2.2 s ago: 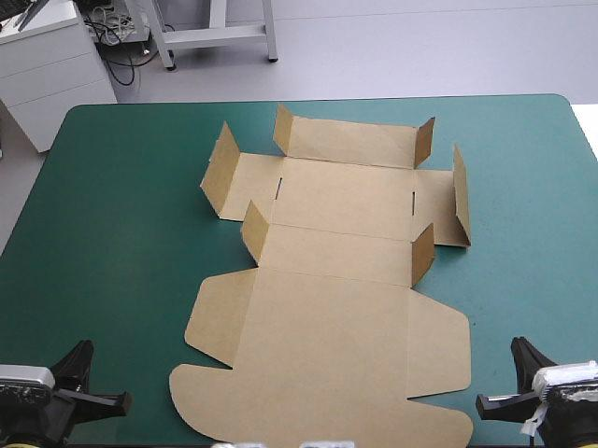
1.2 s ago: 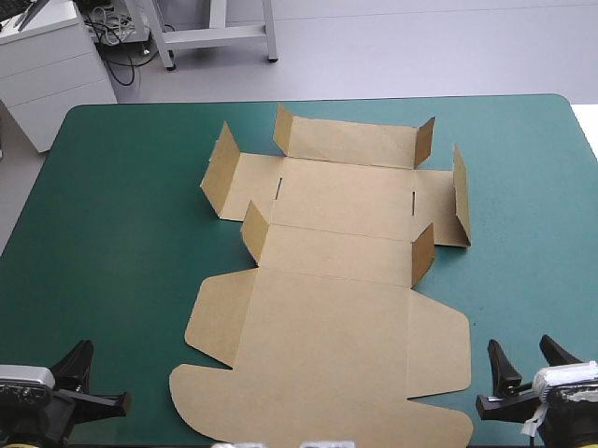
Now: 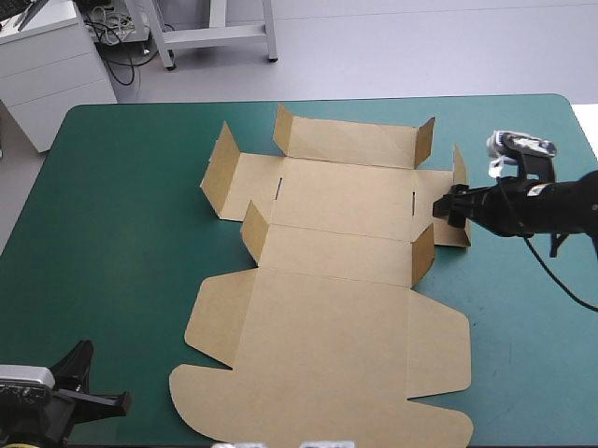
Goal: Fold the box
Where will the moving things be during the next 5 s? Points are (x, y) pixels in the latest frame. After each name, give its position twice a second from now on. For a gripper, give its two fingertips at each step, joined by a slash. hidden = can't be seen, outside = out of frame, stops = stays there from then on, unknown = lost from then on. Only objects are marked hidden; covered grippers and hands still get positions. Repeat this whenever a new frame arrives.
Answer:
brown cardboard box: (332, 286) (332, 286) (332, 286) (332, 286) (344, 286) (346, 285) (332, 289) (326, 291) stops
right gripper: (452, 213)/(512, 218) (442, 229)/(485, 233) (431, 245)/(458, 247) (421, 261)/(431, 261) (420, 248)/(426, 247) (393, 214)/(397, 210) (348, 203)/(351, 199) (324, 206)/(326, 197) (339, 190)/(354, 170) (387, 175)/(419, 156) (444, 229)/(480, 217)

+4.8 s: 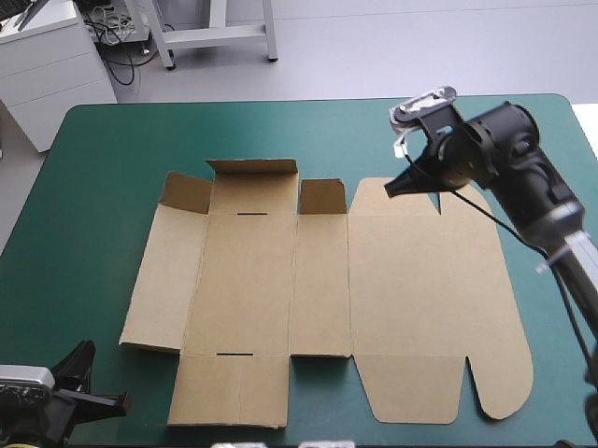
left gripper: (85, 342)/(92, 342) (84, 342)/(92, 342) (80, 342)/(96, 342) (66, 342)/(108, 342) (49, 319)/(96, 319) (51, 277)/(99, 278) (74, 251)/(117, 250) (93, 278)/(124, 267) (119, 307)/(149, 295) (148, 317)/(182, 304) (165, 315)/(179, 309)
right gripper: (414, 180)/(450, 165) (467, 270)/(498, 260) (492, 319)/(500, 315) (494, 344)/(500, 339) (496, 346)/(502, 342) (496, 355)/(502, 350) (492, 357)/(498, 353) (485, 362)/(490, 357) (478, 358)/(484, 353) stops

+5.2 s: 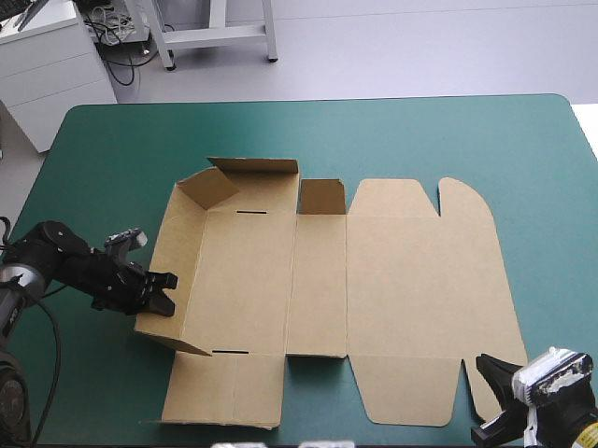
brown cardboard box: (325, 292) (299, 292) (303, 308) (301, 308) (300, 308) (308, 312) (323, 319) stops
left gripper: (168, 314)/(174, 311) (136, 272)/(142, 271) (174, 241)/(179, 242) (203, 223)/(206, 227) (233, 205)/(233, 211) (254, 200)/(254, 207) (271, 205)/(271, 211) stops
right gripper: (477, 358)/(482, 354) (474, 356)/(480, 352) (473, 355)/(479, 350) (473, 355)/(479, 350) (473, 355)/(479, 350) (473, 355)/(479, 350) (473, 355)/(479, 350) (474, 345)/(496, 336) (494, 300)/(538, 295) (488, 229)/(536, 226) (480, 162)/(530, 160)

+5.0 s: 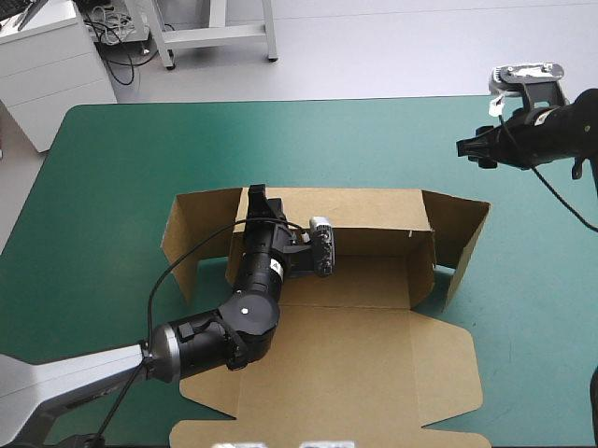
right gripper: (480, 161)/(530, 159) (482, 181)/(524, 178) (474, 209)/(514, 207) (458, 235)/(498, 226) (442, 260)/(482, 245) (433, 263)/(473, 247) (425, 261)/(465, 245) (419, 267)/(460, 252) (409, 266)/(451, 253) (402, 249)/(445, 241) (414, 243)/(431, 239)

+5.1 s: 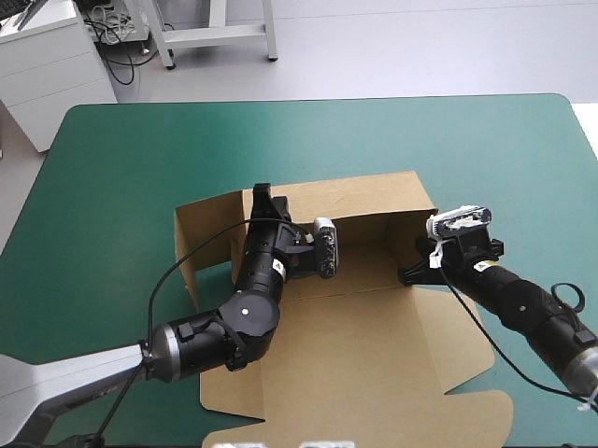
brown cardboard box: (335, 313) (342, 307) (344, 301) (343, 298) (342, 298) (341, 299) (336, 300) (333, 300) (340, 305) (343, 312) (349, 311)
left gripper: (281, 201)/(281, 207) (309, 205)/(304, 239) (330, 217)/(321, 271) (309, 192)/(318, 245) (206, 161)/(218, 185) (116, 158)/(124, 156) (109, 208)/(114, 205) (103, 229)/(107, 226) (104, 225)/(109, 222) stops
right gripper: (417, 242)/(428, 239) (421, 231)/(430, 229) (419, 217)/(426, 215) (415, 211)/(422, 209) (414, 211)/(420, 210) (413, 212)/(420, 210) (408, 212)/(414, 211) (408, 206)/(414, 206) (424, 220)/(430, 220) (420, 221)/(426, 220) (414, 213)/(419, 212)

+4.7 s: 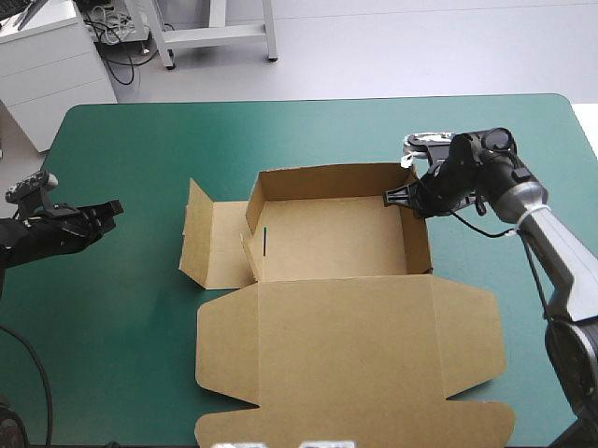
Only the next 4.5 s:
brown cardboard box: (346, 313) (349, 311) (349, 313) (349, 313) (349, 313) (344, 298) (336, 278) (321, 272) (309, 271) (307, 259)
left gripper: (108, 228)/(113, 224) (108, 228)/(113, 224) (108, 228)/(113, 224) (108, 228)/(113, 224) (108, 229)/(113, 225) (108, 229)/(113, 225) (108, 229)/(113, 225) (111, 229)/(116, 226) (120, 235)/(125, 232) (158, 239)/(163, 235)
right gripper: (417, 216)/(422, 215) (411, 206)/(424, 204) (404, 180)/(446, 176) (397, 206)/(440, 202) (390, 231)/(434, 227) (403, 225)/(436, 222) (424, 207)/(440, 205) (429, 188)/(437, 186) (417, 179)/(425, 177) (404, 170)/(412, 168)

